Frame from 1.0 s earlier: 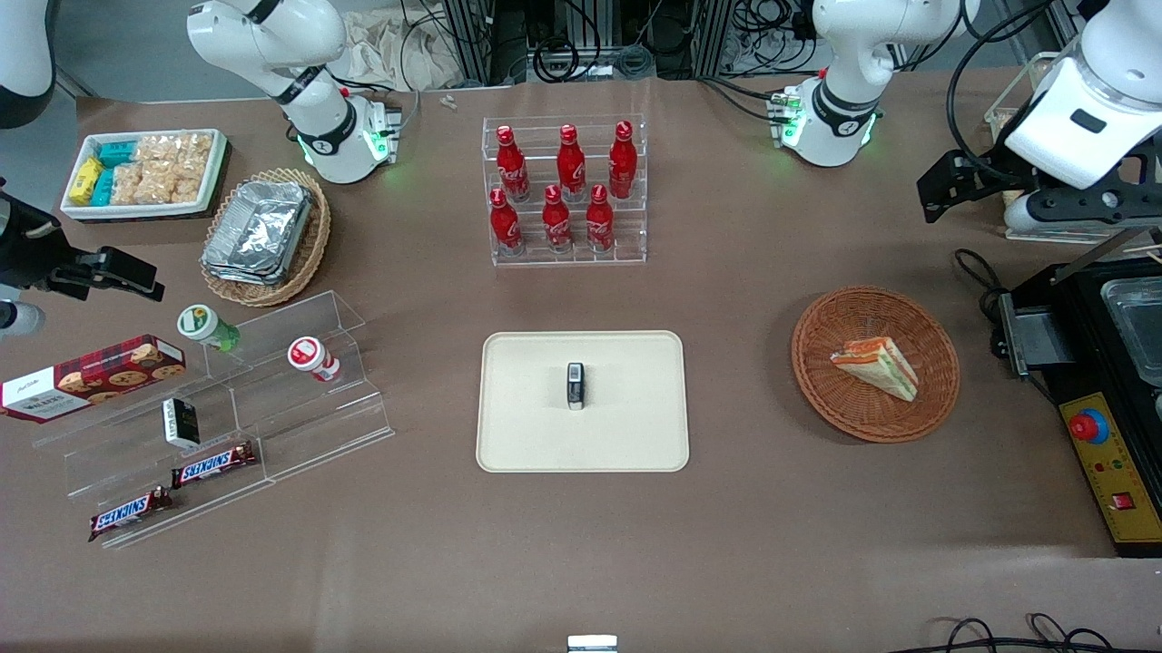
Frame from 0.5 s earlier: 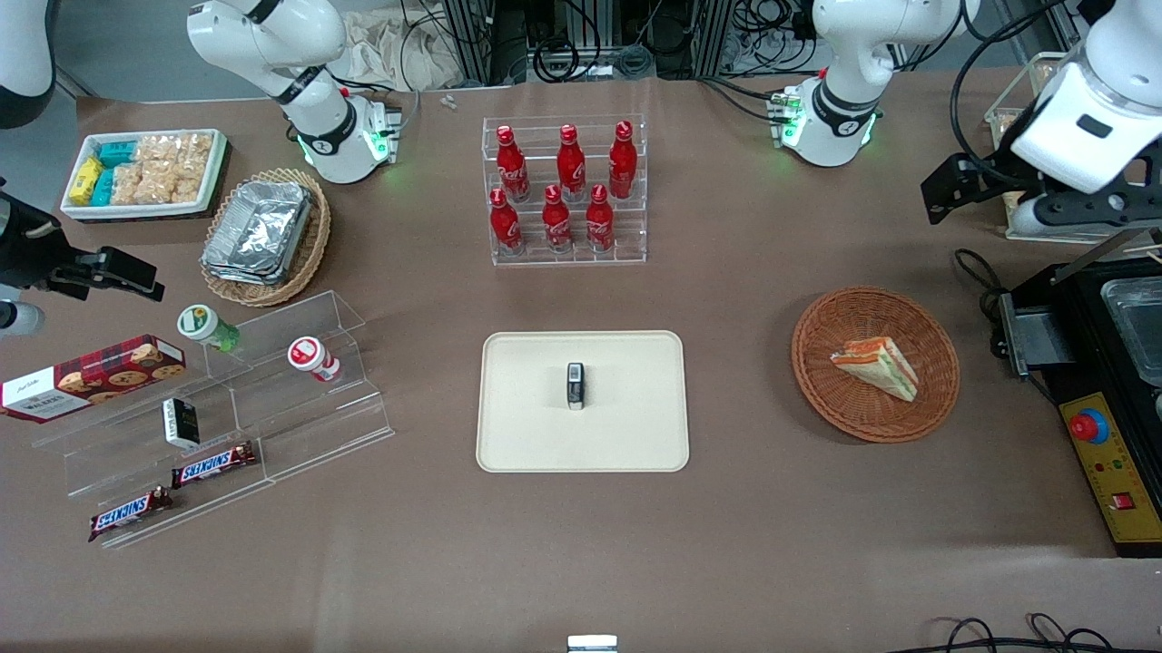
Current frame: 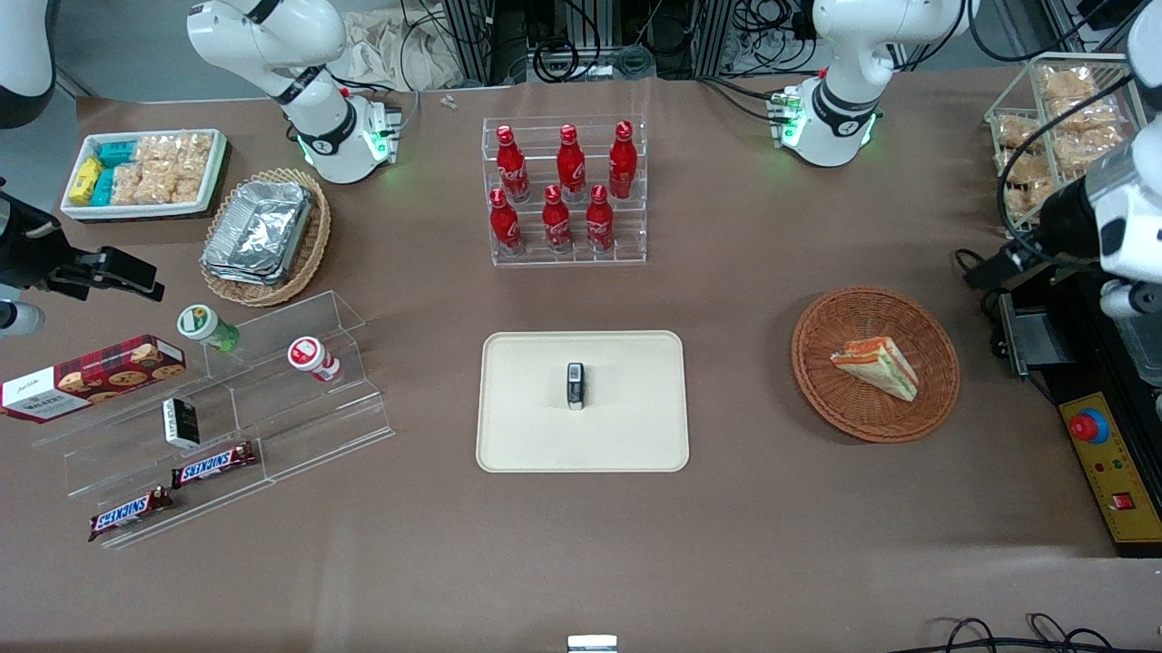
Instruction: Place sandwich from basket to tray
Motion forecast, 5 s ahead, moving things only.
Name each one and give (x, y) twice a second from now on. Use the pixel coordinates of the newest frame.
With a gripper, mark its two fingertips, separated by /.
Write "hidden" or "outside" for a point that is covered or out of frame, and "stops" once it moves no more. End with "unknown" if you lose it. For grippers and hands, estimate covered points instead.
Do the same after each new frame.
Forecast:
wrapped triangular sandwich: (877, 366) (877, 366) (877, 366) (877, 366) (889, 352) (905, 334) (811, 348) (690, 383) (663, 399) (654, 402) (652, 403)
gripper: (971, 282)/(1027, 248) (920, 347)/(948, 303) (879, 370)/(898, 327) (868, 378)/(885, 339) (875, 371)/(882, 355) (929, 314)/(938, 306) (784, 326)/(797, 324) (671, 352)/(683, 353) (654, 389)/(665, 390) (645, 386)/(659, 387) (622, 378)/(676, 376)

